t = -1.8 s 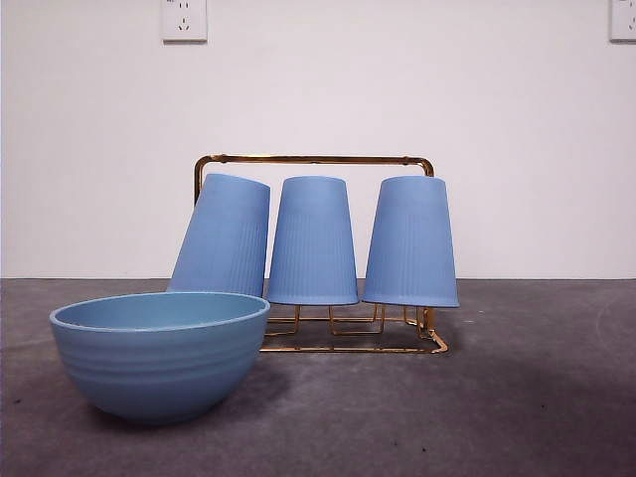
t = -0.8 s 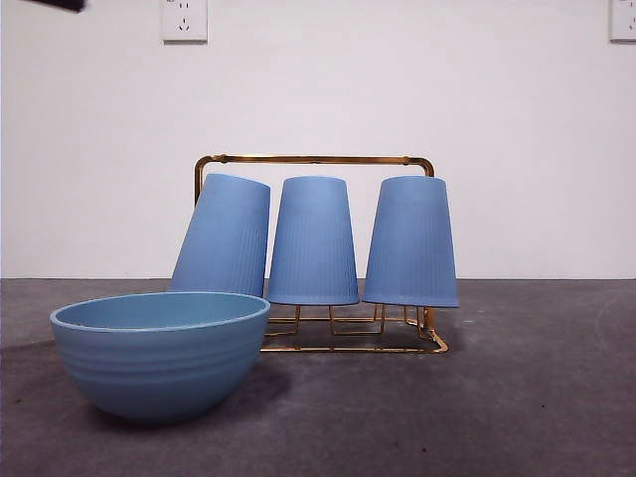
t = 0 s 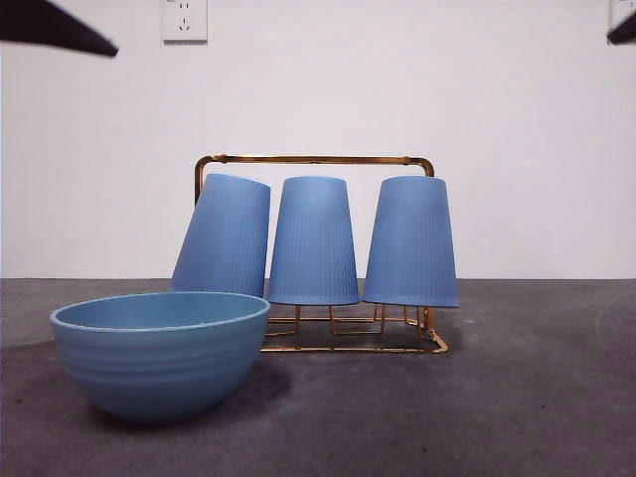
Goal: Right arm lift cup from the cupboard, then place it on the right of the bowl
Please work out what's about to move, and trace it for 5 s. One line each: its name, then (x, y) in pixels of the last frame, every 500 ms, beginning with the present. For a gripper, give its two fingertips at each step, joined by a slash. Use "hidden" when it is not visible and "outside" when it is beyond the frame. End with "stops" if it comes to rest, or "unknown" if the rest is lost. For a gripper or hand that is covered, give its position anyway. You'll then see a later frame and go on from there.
blue ribbed cup: (411, 242) (411, 242) (411, 242) (411, 242) (411, 241) (415, 189) (442, 136) (481, 102) (380, 140) (326, 157) (293, 142)
left gripper: (117, 52)/(174, 0) (110, 69)/(171, 0) (113, 69)/(174, 0) (118, 73)/(179, 0) (118, 78)/(182, 0) (124, 113)/(190, 14) (148, 169)/(218, 42) (182, 224)/(256, 71) (251, 197)/(295, 40) (267, 174)/(307, 33) (278, 125)/(298, 58)
right gripper: (566, 0)/(607, 39) (519, 0)/(569, 59) (430, 50)/(503, 114) (378, 162)/(470, 183) (375, 198)/(450, 206) (386, 148)/(454, 154) (423, 77)/(499, 99) (476, 17)/(563, 63) (418, 54)/(465, 156) (372, 73)/(409, 182) (344, 63)/(373, 176)

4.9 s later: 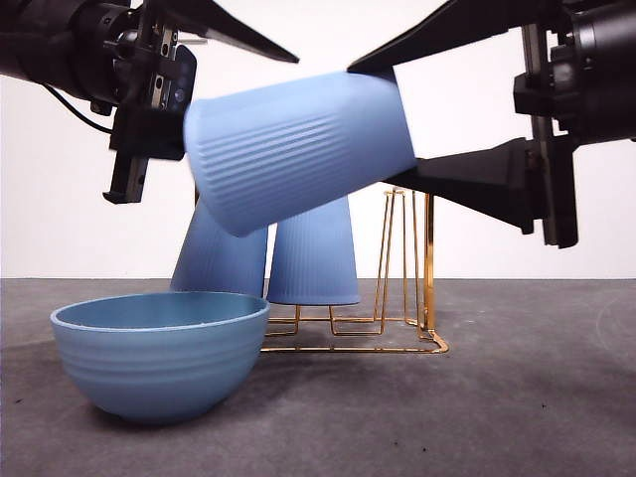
blue ribbed cup: (297, 150) (276, 114) (272, 132) (293, 168) (356, 221) (360, 298) (372, 313) stops
left gripper: (275, 141)/(299, 61) (289, 65)/(296, 49) (294, 86)/(300, 73) (330, 132)/(338, 122) (398, 200)/(409, 194) (393, 290)/(414, 296) (372, 289)/(467, 299) (224, 102)/(336, 100) (70, 0)/(171, 18) outside outside
right gripper: (347, 70)/(379, 180) (331, 36)/(354, 163) (350, 12)/(390, 192) (418, 70)/(495, 213) (586, 24)/(634, 149) outside outside outside outside outside outside

